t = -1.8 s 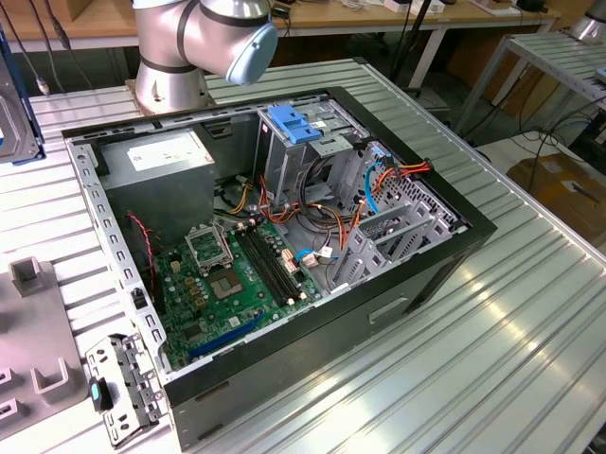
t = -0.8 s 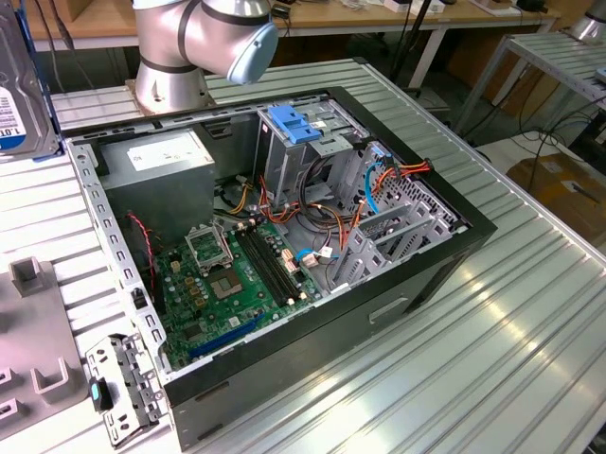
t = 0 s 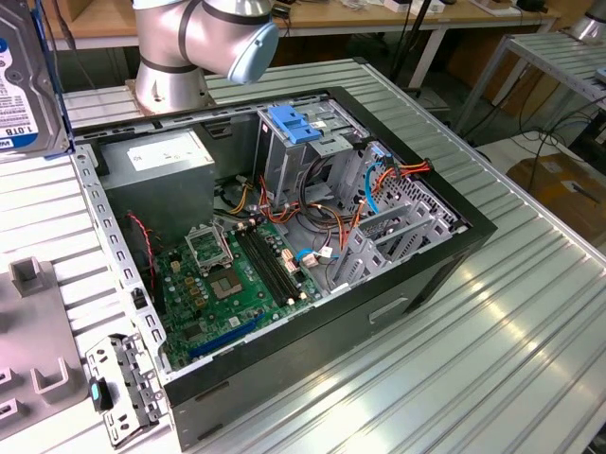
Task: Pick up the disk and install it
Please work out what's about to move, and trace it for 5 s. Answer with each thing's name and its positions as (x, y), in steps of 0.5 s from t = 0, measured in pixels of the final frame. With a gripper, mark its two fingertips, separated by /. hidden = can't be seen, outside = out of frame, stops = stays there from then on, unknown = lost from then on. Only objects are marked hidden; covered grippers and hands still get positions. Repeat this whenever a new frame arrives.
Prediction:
hard disk in blue caddy: (17, 87) (20, 84) (25, 82) (29, 80) (36, 79) (44, 78) (55, 77) (68, 77) (79, 76) (89, 76) (99, 76)
gripper: outside outside outside outside outside outside outside (4, 40)/(10, 58) (20, 38)/(26, 56) (32, 37)/(39, 55) (46, 37)/(53, 54)

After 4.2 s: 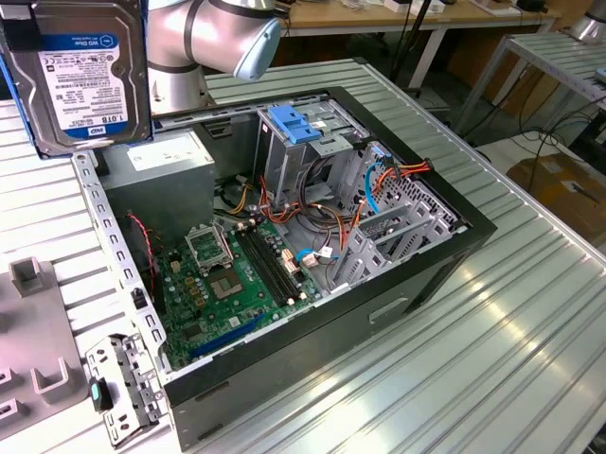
hard disk in blue caddy: (83, 76) (93, 76) (103, 76) (112, 76) (122, 76) (131, 79) (140, 82) (158, 82) (174, 81) (184, 80) (192, 80)
gripper: (26, 38)/(32, 55) (37, 37)/(43, 54) (50, 36)/(57, 53) (62, 35)/(69, 52) (74, 37)/(82, 54) (81, 47)/(89, 64) (93, 49)/(102, 66) (115, 48)/(124, 65) (134, 48)/(144, 64) (149, 48)/(160, 63) (152, 48)/(163, 64)

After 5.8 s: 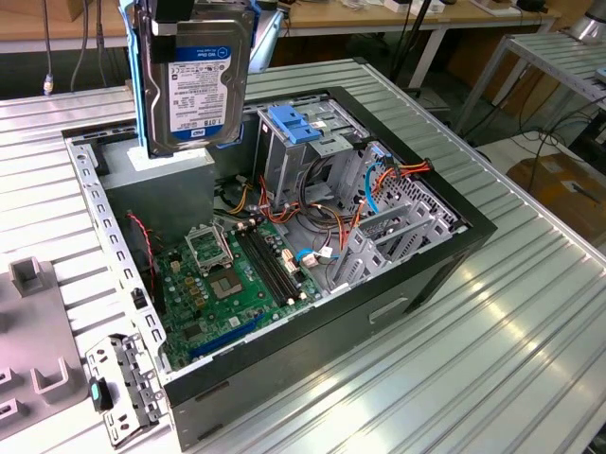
hard disk in blue caddy: (192, 80) (193, 82) (195, 84) (201, 91) (212, 99) (224, 105) (243, 107) (262, 109) (279, 113) (288, 122) (307, 133)
gripper: (153, 48)/(163, 64) (153, 48)/(164, 64) (156, 52)/(167, 68) (162, 61)/(173, 77) (169, 69)/(180, 86) (185, 75)/(197, 92) (216, 75)/(229, 91) (243, 74)/(256, 90) (249, 82)/(262, 98) (259, 97)/(274, 114) (274, 110)/(289, 127)

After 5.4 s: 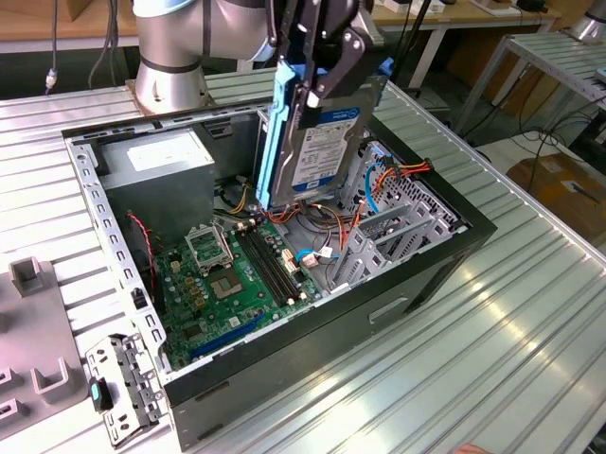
hard disk in blue caddy: (319, 137) (334, 138) (350, 140) (366, 149) (384, 158) (394, 155) (398, 154) (398, 154) (400, 156) (402, 158) (403, 161)
gripper: (291, 109)/(306, 126) (311, 106)/(327, 123) (328, 109)/(344, 125) (338, 120)/(354, 137) (362, 133)/(379, 150) (378, 129)/(395, 145) (379, 129)/(396, 145) (379, 129)/(396, 145) (379, 129)/(396, 145) (380, 132)/(398, 149) (388, 137)/(405, 153)

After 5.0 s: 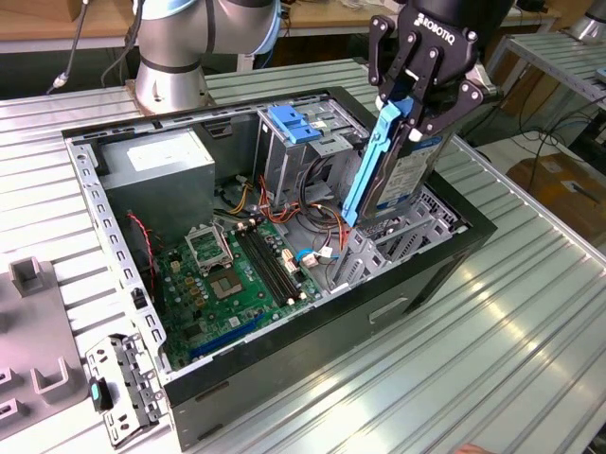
hard disk in blue caddy: (403, 161) (420, 162) (419, 167) (418, 171) (417, 174) (417, 175) (419, 177) stops
gripper: (388, 137)/(405, 153) (401, 138)/(418, 154) (401, 143)/(418, 159) (400, 147)/(417, 163) (400, 149)/(416, 165) (401, 151)/(417, 167) (403, 153)/(420, 170) (402, 154)/(419, 171) stops

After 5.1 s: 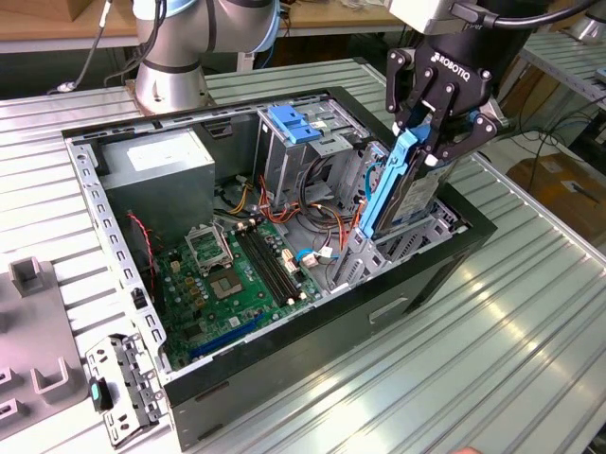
hard disk in blue caddy: (418, 181) (401, 210) (384, 240) (381, 246) stops
gripper: (400, 158)/(417, 174) (399, 158)/(417, 175) (395, 161)/(416, 182) (394, 178)/(405, 188) (397, 190)/(397, 190) (393, 198)/(394, 198) (392, 200)/(393, 200) (392, 200)/(393, 200) (392, 200)/(393, 200) (396, 198)/(397, 199) (409, 194)/(410, 194)

